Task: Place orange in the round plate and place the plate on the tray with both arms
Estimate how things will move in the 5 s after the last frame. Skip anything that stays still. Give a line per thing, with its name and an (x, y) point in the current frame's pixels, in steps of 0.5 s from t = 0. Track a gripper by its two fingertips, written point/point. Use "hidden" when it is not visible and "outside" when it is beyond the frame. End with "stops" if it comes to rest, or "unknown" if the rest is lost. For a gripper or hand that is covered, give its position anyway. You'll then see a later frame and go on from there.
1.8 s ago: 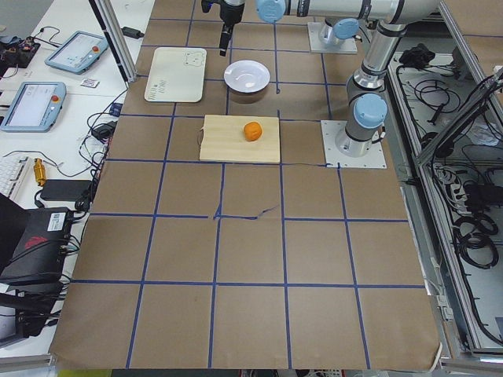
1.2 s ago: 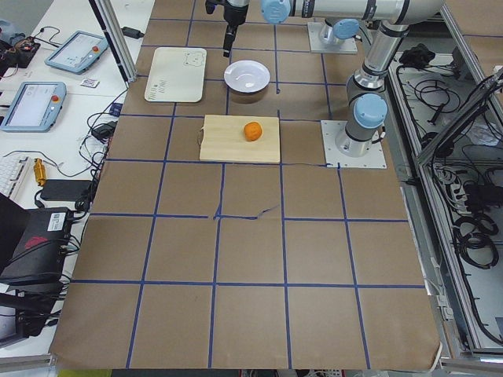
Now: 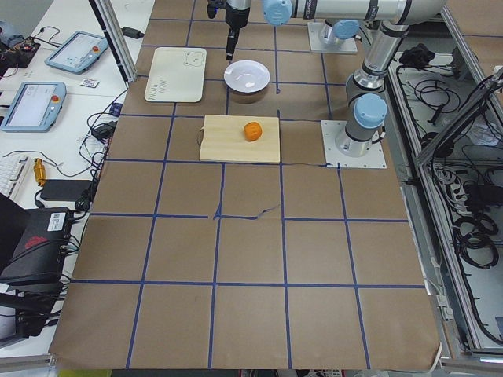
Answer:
orange: (252, 131) (252, 131) (252, 131) (252, 130) (251, 127) (249, 123) (246, 93) (243, 74) stops
robot's left gripper: (230, 62)/(233, 48) (234, 73)/(236, 58) (248, 110)/(247, 94) (254, 137)/(252, 122) (256, 142)/(255, 129) (248, 124)/(247, 113) (248, 90)/(246, 80) (248, 82)/(245, 72) (245, 79)/(240, 66) (239, 59)/(234, 46) (242, 36)/(240, 21)
robot's right gripper: outside outside outside outside outside outside outside outside outside (247, 1)/outside (240, 9)/(243, 1)

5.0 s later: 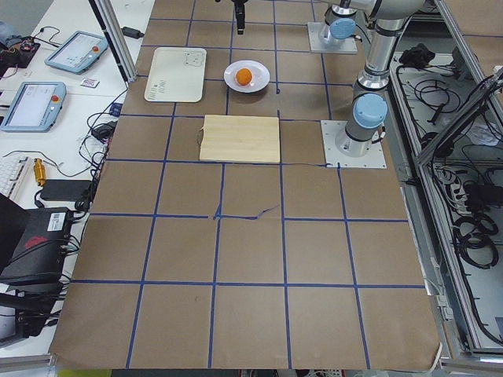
orange: (244, 76) (244, 76) (244, 76) (244, 76) (244, 76) (244, 76) (244, 77) (243, 78) (235, 76) (212, 74) (190, 72)
white round plate: (247, 76) (247, 76) (247, 76) (247, 76) (247, 76) (247, 76) (247, 76) (246, 75) (238, 74) (215, 71) (192, 69)
robot's left gripper: (242, 36)/(240, 21) (242, 43)/(242, 29) (235, 55)/(235, 40) stops
robot's right gripper: (240, 9)/(243, 0) (236, 34)/(236, 28) (236, 52)/(236, 49) (240, 63)/(239, 61) (244, 69)/(242, 67) (245, 71)/(243, 69) (246, 74)/(245, 73) (244, 72)/(244, 72) (235, 67)/(235, 67) (215, 63)/(215, 63) (194, 65)/(194, 65)

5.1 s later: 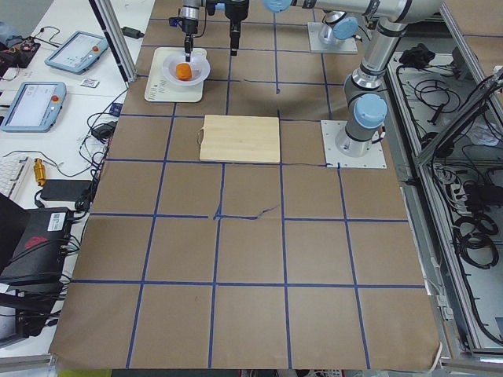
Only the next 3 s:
robot's right gripper: (191, 66)/(191, 66) (186, 67)/(187, 67) (187, 68)/(187, 68) (183, 61)/(186, 60) (191, 31)/(196, 26) (219, 7)/outside outside

